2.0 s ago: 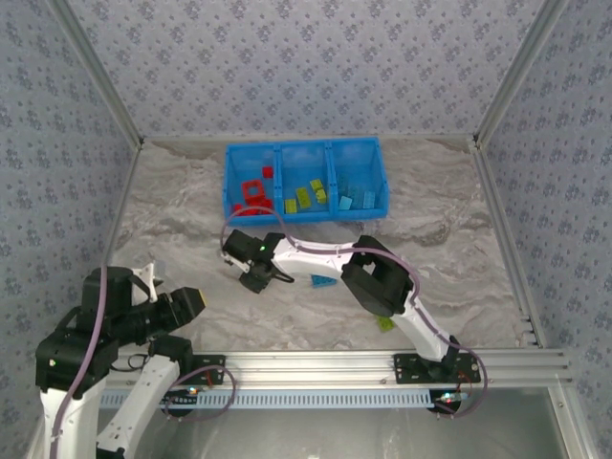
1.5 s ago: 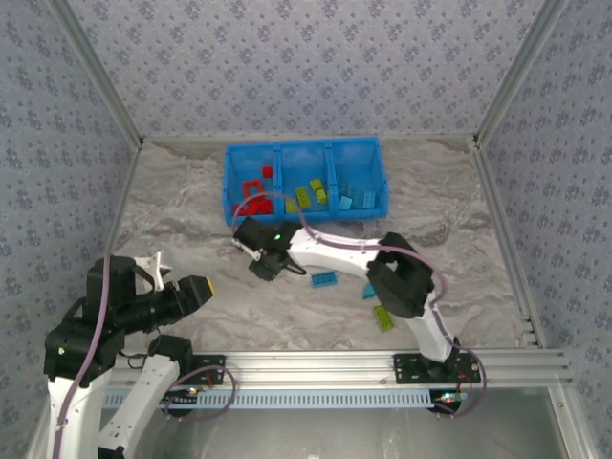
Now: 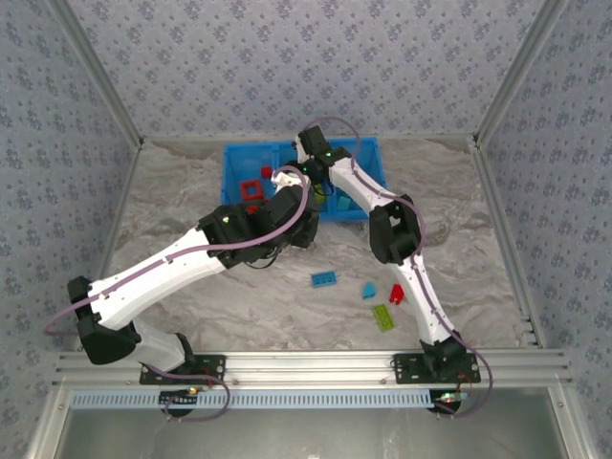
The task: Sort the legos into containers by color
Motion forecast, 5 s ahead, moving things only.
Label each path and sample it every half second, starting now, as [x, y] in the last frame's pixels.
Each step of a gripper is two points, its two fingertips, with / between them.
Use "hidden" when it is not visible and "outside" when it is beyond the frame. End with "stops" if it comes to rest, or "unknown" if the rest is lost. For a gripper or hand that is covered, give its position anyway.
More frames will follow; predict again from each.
small red lego brick: [397, 294] [397, 294] [397, 294] [397, 294] [397, 294] [396, 294] [396, 294] hidden hidden hidden [268, 187]
robot's left gripper: [288, 215]/[309, 218] [294, 234]/[317, 243] [293, 251]/[313, 262] [335, 282]/[356, 285] [373, 289]/[397, 289] [385, 287]/[407, 294] [388, 291]/[403, 297] [374, 276]/[384, 279] [265, 206]/[276, 204] [248, 183]/[258, 178] [257, 173]/[267, 167]
robot's right gripper: [285, 178]/[297, 178] [299, 150]/[310, 148] [351, 227]/[365, 223] [377, 257]/[393, 250] [390, 271]/[404, 259] [407, 275]/[420, 260] [406, 274]/[419, 260] [395, 275]/[407, 260] [294, 288]/[306, 265] [254, 269]/[270, 249] [258, 256]/[275, 238]

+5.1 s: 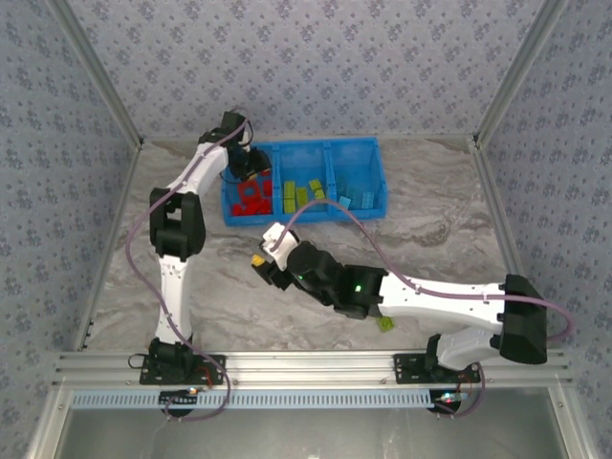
robot's left gripper: [256, 175]/[267, 169] [248, 176]/[261, 169] [239, 199]/[260, 197] [266, 268]/[284, 277] [279, 273]/[298, 282] [298, 261]/[318, 272] [335, 233]/[359, 244] [336, 198]/[361, 207] [343, 194]/[368, 202] [344, 193]/[369, 202] [327, 214]/[352, 221]
robot's right gripper: [256, 256]/[274, 239] [254, 247]/[275, 229] [309, 278]/[327, 255] [321, 290]/[336, 265] [325, 277]/[335, 262] [326, 267]/[333, 260] [349, 205]/[359, 203] [349, 169]/[358, 168] [354, 173]/[364, 173] [354, 175]/[367, 174] [373, 150]/[388, 151]

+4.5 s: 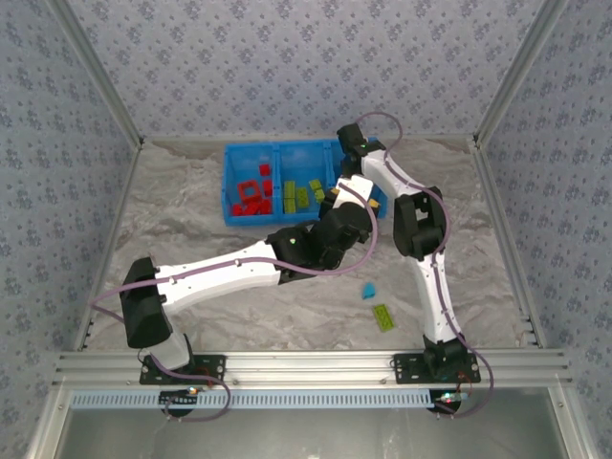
long green lego brick: [383, 317] [383, 317] [383, 317] [384, 318] [384, 318] [384, 318] hidden hidden hidden hidden [301, 173]
robot's left gripper: [344, 193]/[369, 202] [328, 213]/[353, 221] [332, 264]/[355, 262] [366, 302]/[389, 294] [375, 321]/[395, 311] [380, 325]/[390, 320] [373, 288]/[383, 284] [305, 199]/[315, 195] [294, 167]/[304, 165] [297, 168]/[306, 166] [294, 177]/[309, 174]
robot's right gripper: [354, 175]/[367, 174] [372, 149]/[387, 150] [396, 231]/[411, 227] [396, 279]/[408, 269] [399, 293]/[410, 283] [404, 291]/[416, 283] [410, 284]/[422, 273] [343, 241]/[356, 229] [299, 224]/[316, 212] [307, 224]/[326, 215] [320, 227]/[340, 220]

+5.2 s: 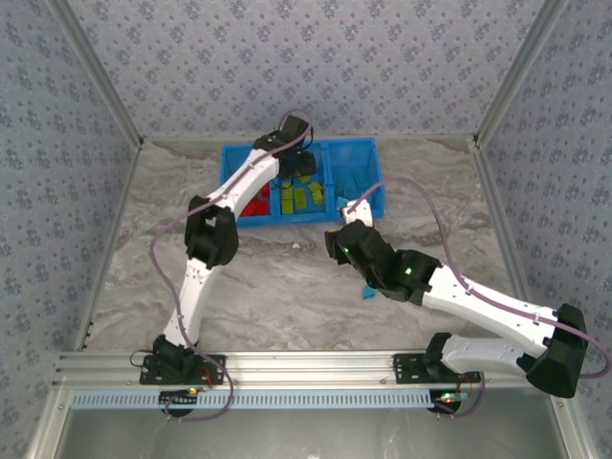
small rounded blue lego: [368, 291] [368, 291] [368, 291] hidden hidden hidden hidden hidden [349, 176] stops
robot's left gripper: [292, 172]/[309, 168] [292, 175]/[312, 178] [283, 290]/[300, 304] [292, 296]/[309, 308] [293, 294]/[311, 305] [311, 246]/[331, 253] [315, 200]/[334, 203] [323, 192]/[342, 195] [323, 192]/[342, 195] [280, 195]/[303, 198] [170, 232]/[209, 226]
robot's right gripper: [333, 231]/[353, 227] [349, 259]/[375, 263] [358, 289]/[384, 285] [359, 295]/[379, 291] [363, 294]/[373, 292] [360, 225]/[371, 225] [349, 175]/[359, 175] [346, 179]/[355, 180] [342, 176]/[357, 176] [361, 167]/[386, 169] [409, 219]/[447, 227]

